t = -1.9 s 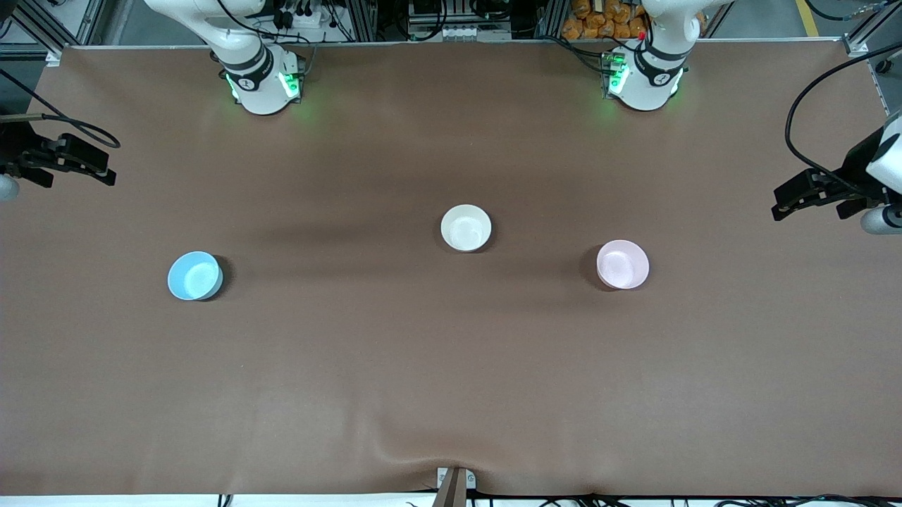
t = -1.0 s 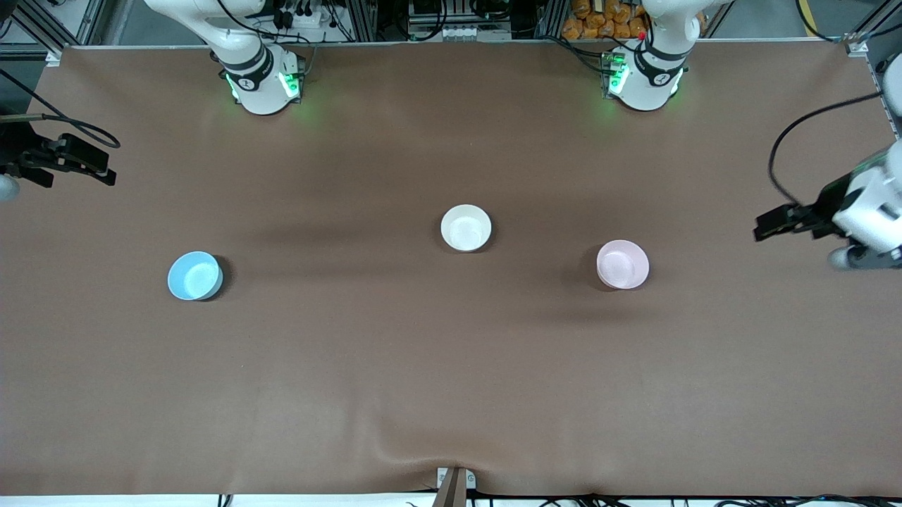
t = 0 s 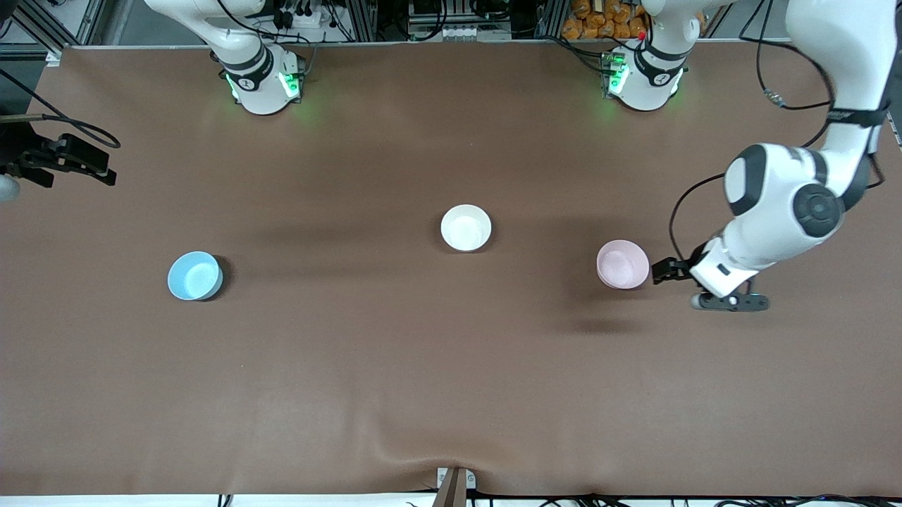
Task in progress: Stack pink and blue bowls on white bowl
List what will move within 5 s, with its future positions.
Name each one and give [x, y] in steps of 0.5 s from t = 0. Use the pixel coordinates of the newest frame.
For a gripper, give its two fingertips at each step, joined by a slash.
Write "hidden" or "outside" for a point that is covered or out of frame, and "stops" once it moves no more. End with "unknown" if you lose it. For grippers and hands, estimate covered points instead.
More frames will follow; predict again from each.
pink bowl: [622, 265] [622, 265] [622, 265] [619, 263] [607, 263] [548, 259] [493, 233] [470, 220] stops
robot's left gripper: [657, 281]/[697, 282] [632, 269]/[664, 271] [626, 264]/[652, 265] [634, 264]/[637, 265] [624, 267]/[626, 267] [568, 263]/[570, 263] [505, 234]/[506, 234] [491, 217]/[492, 217] [485, 217]/[488, 217] [481, 224]/[509, 219] [567, 228]/[612, 214]

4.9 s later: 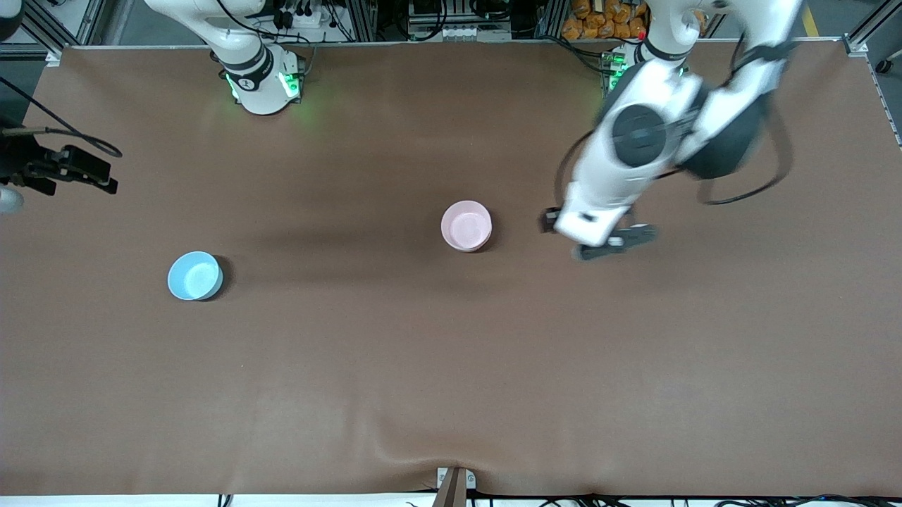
blue bowl: [194, 276] [194, 276] [194, 276] [194, 276] [194, 276] [194, 276] [194, 278] [205, 275] [273, 256] [349, 236] [397, 232]
robot's left gripper: [554, 228]/[598, 214] [688, 236]/[737, 217] [788, 227]/[844, 214] [798, 216]/[855, 204] [798, 203]/[856, 191] [793, 203]/[851, 192] [787, 204]/[843, 193] stops
robot's right gripper: [56, 190]/[112, 188] [49, 215]/[97, 220] [94, 256]/[134, 255] [124, 275]/[153, 273] [150, 280]/[168, 279] [159, 281]/[175, 280] [169, 281]/[170, 281] [181, 275]/[181, 275] [228, 265]/[228, 265] [338, 218]/[339, 219] [406, 200]/[407, 200]

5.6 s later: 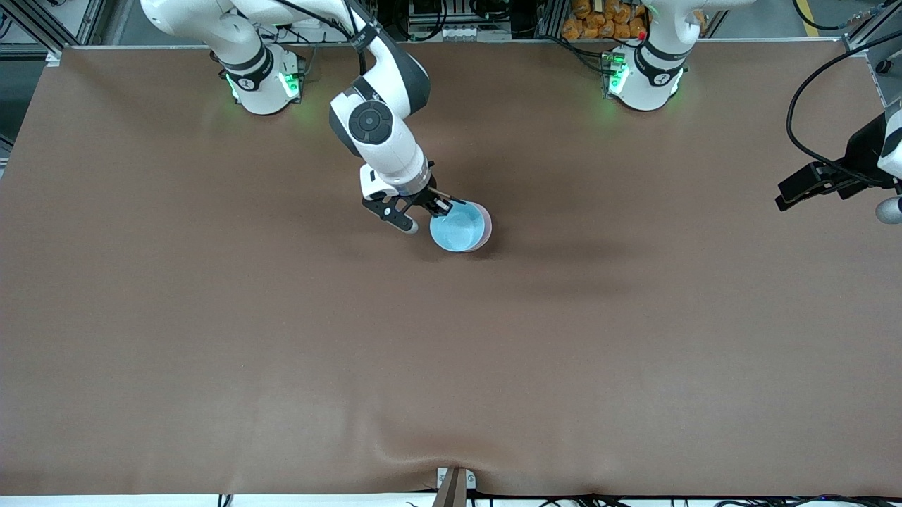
robot's left gripper: [782, 206]/[837, 194] [782, 206]/[837, 195] [781, 206]/[836, 195] [772, 205]/[828, 195] [768, 205]/[825, 195] [752, 200]/[809, 193] [754, 195]/[811, 187] [763, 194]/[821, 188] stops
robot's right gripper: [436, 212]/[437, 213] [444, 211]/[444, 211] [445, 211]/[446, 211] [443, 215]/[445, 216] [417, 214]/[441, 231] [314, 224]/[352, 250] [154, 215]/[205, 226] [45, 202]/[101, 196] [34, 197]/[94, 187] [49, 163]/[107, 162] [45, 165]/[107, 165]

